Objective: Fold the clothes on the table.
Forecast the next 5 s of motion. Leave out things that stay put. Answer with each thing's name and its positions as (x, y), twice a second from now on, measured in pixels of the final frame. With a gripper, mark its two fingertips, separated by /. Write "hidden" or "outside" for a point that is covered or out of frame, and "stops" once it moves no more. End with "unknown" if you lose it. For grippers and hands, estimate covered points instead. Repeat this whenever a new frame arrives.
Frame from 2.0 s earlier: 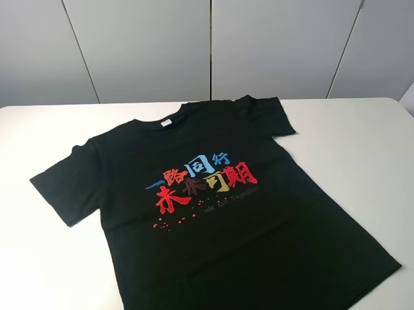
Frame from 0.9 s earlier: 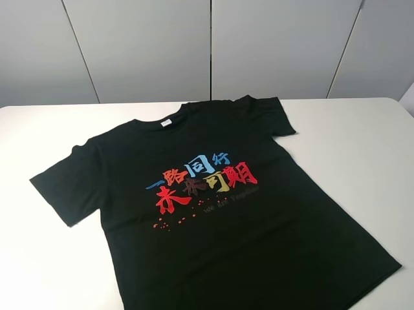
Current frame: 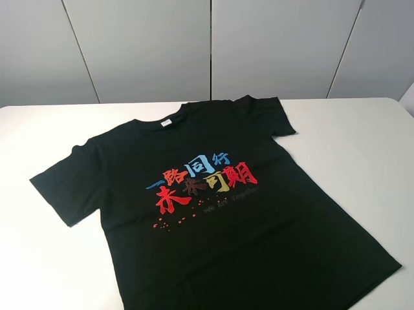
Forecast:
left gripper: outside outside (27, 103)/(31, 94) (92, 181)/(96, 172) (117, 234)/(115, 217) (120, 244)/(114, 212) (117, 241)/(113, 218) (114, 238)/(113, 224) stops
right gripper: outside outside (362, 28)/(357, 17) (306, 112)/(298, 105) (285, 132)/(278, 126) (283, 136)/(276, 128) (283, 143)/(275, 128) (283, 151)/(274, 127) (276, 170)/(264, 134) (282, 184)/(266, 150) (280, 184)/(267, 155)

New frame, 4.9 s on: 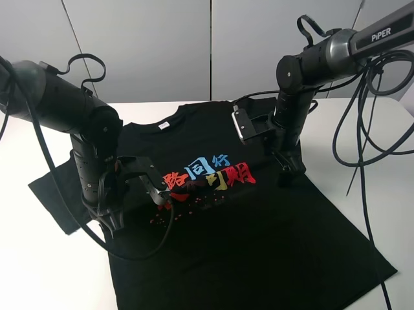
black printed T-shirt: (212, 213) (208, 214) (208, 213) (215, 190) (221, 123) (231, 96) (227, 66) (226, 86) (218, 121) (219, 151) (218, 171)
left gripper: (113, 236)/(113, 226) (113, 236)/(113, 226) (115, 234)/(114, 224) (133, 162)/(133, 155) (140, 78)/(142, 72) (148, 57)/(151, 52) (146, 21)/(149, 16) (139, 45)/(143, 41) (126, 95)/(131, 90) (112, 131)/(117, 125) (111, 159)/(116, 153)
right gripper: (281, 187)/(266, 154) (275, 173)/(271, 164) (275, 172)/(271, 165) (296, 141)/(291, 134) (303, 101)/(299, 94) (302, 71)/(298, 64) (301, 48)/(297, 42) (298, 74)/(294, 69) (292, 119)/(287, 113) (295, 163)/(289, 157) (296, 197)/(291, 191)

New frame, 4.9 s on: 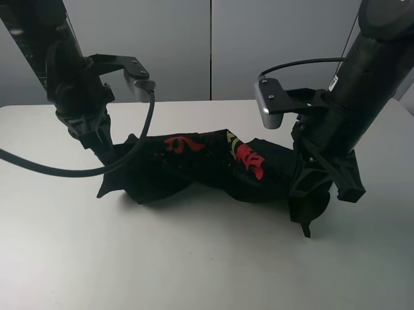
black printed T-shirt: (218, 171) (219, 167) (222, 156) (223, 158) (224, 161) (224, 161) (222, 161) (217, 160) stops
left gripper: (109, 165)/(115, 160) (119, 141)/(124, 136) (138, 128)/(142, 123) (143, 133)/(147, 128) (121, 126)/(144, 130) (107, 134)/(141, 135) (106, 162)/(136, 156) stops
right gripper: (296, 198)/(290, 192) (298, 189)/(292, 183) (295, 160)/(290, 155) (284, 157)/(280, 153) (281, 148)/(271, 141) (326, 139)/(280, 138) (325, 142)/(282, 140) (319, 152)/(278, 145) (307, 163)/(270, 153) (303, 169)/(271, 158) (288, 166)/(278, 161)

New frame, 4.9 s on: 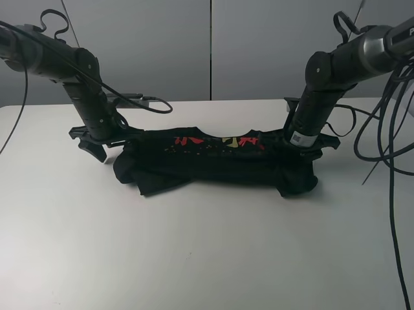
black printed T-shirt: (216, 160) (215, 156) (214, 153) (211, 148) (195, 145) (177, 151) (166, 158) (162, 161) stops
left gripper: (103, 162)/(135, 156) (103, 163)/(134, 156) (103, 163)/(134, 156) (103, 163)/(134, 156) (103, 163)/(134, 156) (103, 163)/(134, 156) (103, 163)/(134, 156) (103, 163)/(134, 156) (101, 153)/(132, 147) (94, 127)/(127, 125) (88, 101)/(122, 104)
right gripper: (289, 168)/(278, 163) (286, 156)/(277, 151) (283, 144)/(275, 140) (278, 128)/(271, 125) (244, 111)/(238, 107) (202, 120)/(198, 115) (175, 139)/(171, 134) (161, 147)/(157, 142) (155, 147)/(147, 141) (145, 143)/(126, 135) (136, 138)/(106, 129)

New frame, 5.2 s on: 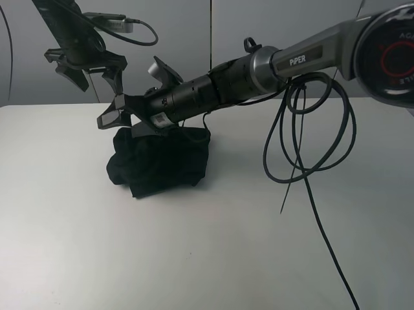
left gripper: (85, 91)/(120, 95) (85, 91)/(119, 96) (85, 90)/(118, 97) (80, 83)/(114, 90) (74, 74)/(109, 80) (60, 59)/(98, 65) (21, 30)/(59, 37) (0, 37)/(11, 45) outside outside outside
right gripper: (132, 136)/(98, 126) (165, 129)/(136, 134) (163, 163)/(156, 143) (158, 159)/(151, 141) (157, 140)/(139, 137) (165, 115)/(139, 126) (217, 83)/(190, 101) (290, 114)/(266, 117) (331, 145)/(323, 130) outside outside

